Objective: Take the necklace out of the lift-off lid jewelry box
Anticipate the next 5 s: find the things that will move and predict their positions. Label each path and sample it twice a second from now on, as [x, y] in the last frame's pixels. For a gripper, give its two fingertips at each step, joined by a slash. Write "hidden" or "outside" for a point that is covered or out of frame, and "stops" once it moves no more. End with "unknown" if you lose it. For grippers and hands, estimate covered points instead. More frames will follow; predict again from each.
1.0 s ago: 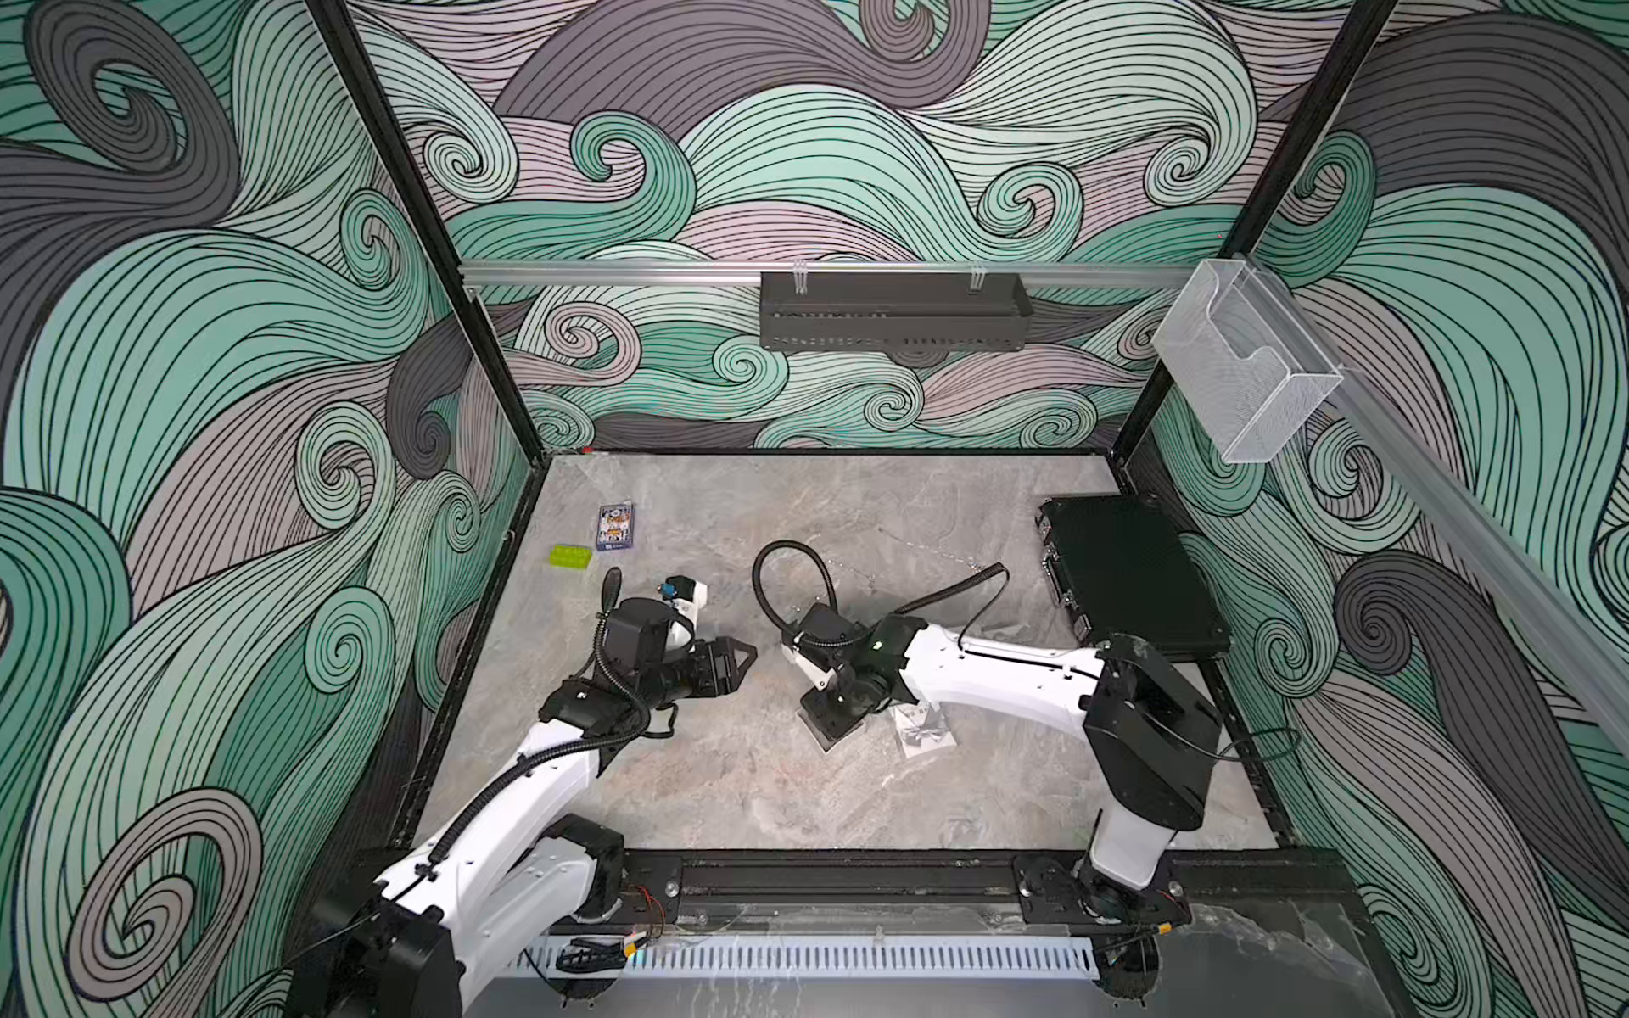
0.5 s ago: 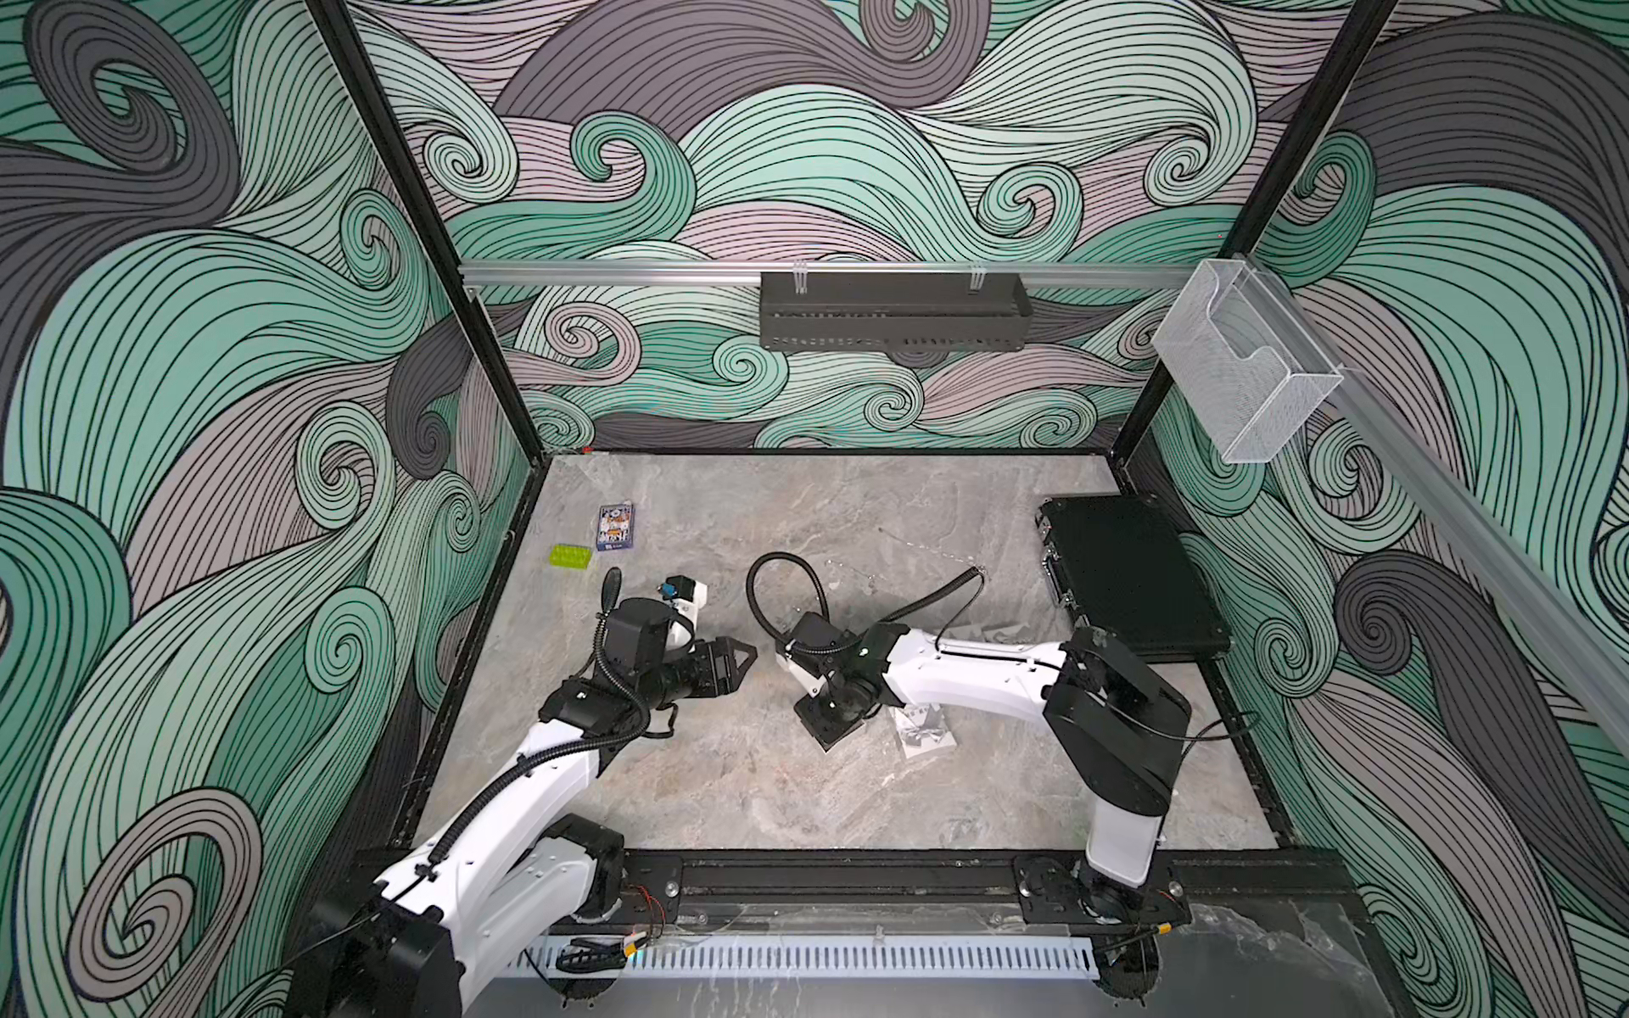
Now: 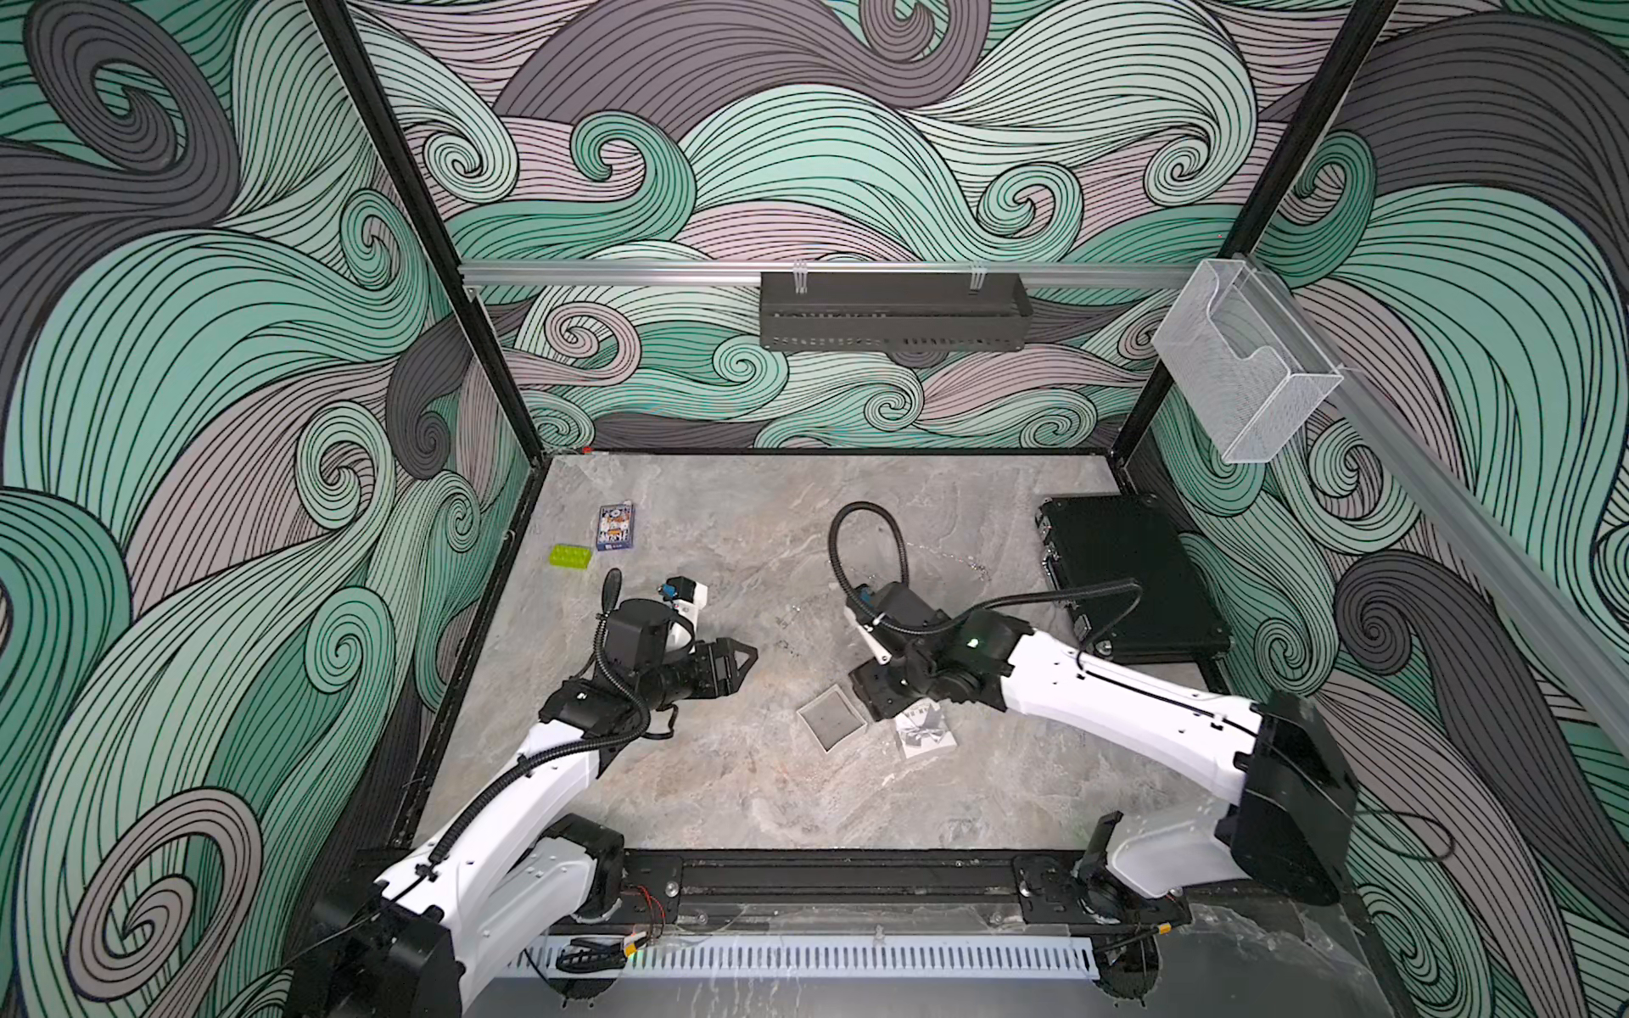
white patterned jewelry box lid: [924, 728] [924, 728] [924, 728] hidden hidden [848, 709] [837, 708] [834, 713] stops
robot's left gripper: [722, 657]/[756, 655] [725, 660]/[763, 659] [725, 661]/[766, 661] [727, 662]/[767, 662] [737, 711]/[774, 716] [763, 744]/[786, 751] [775, 735]/[792, 740] [782, 737]/[798, 743] [782, 727]/[799, 732] stops
robot's right gripper: [858, 691]/[896, 667] [904, 724]/[958, 703] [894, 734]/[948, 714] [899, 744]/[945, 724] [872, 730]/[912, 708] [831, 728]/[868, 708] [827, 726]/[863, 704] [822, 730]/[857, 707] [814, 735]/[850, 710] [810, 730]/[848, 703] [807, 723]/[844, 698]

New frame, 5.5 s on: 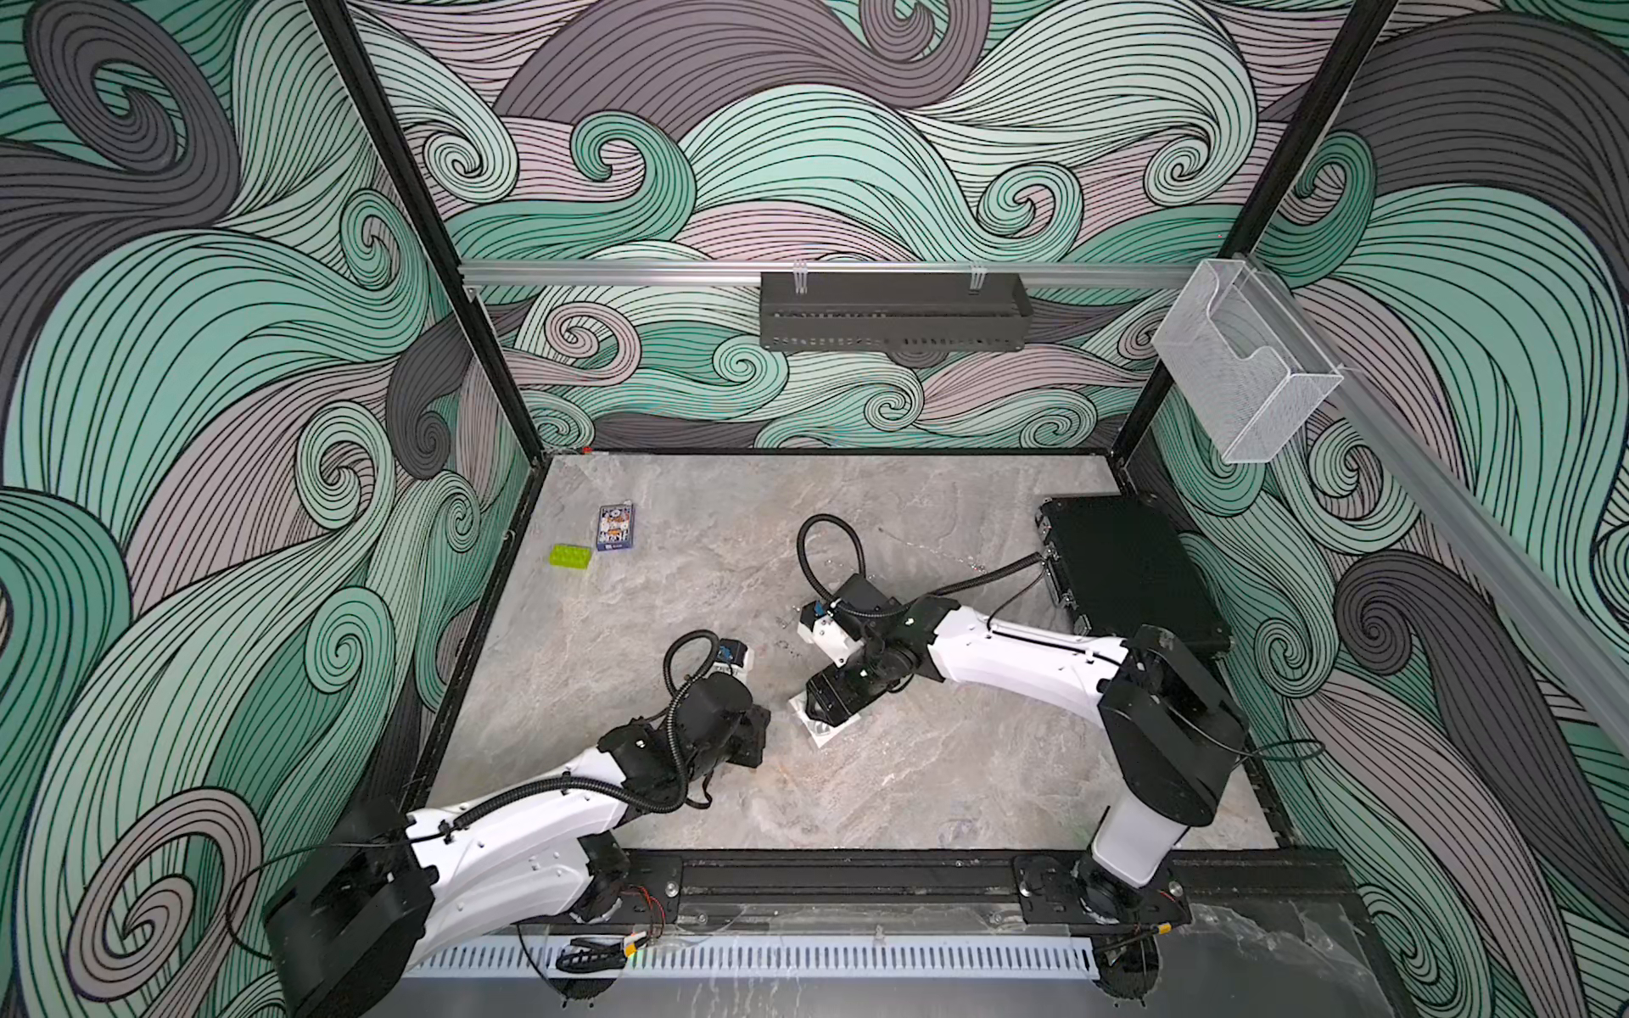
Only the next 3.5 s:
robot's left gripper: [750, 714]/[768, 717] [748, 707]/[766, 710] [744, 700]/[762, 703] [711, 668]/[734, 669] [627, 625]/[683, 619] [590, 601]/[645, 592] stops
robot's right gripper: [810, 714]/[844, 691] [810, 716]/[843, 694] [824, 692]/[858, 672] [830, 700]/[866, 680] [909, 607]/[960, 596] [1013, 594]/[1074, 600] [1010, 587]/[1069, 590] [1009, 582]/[1069, 584]

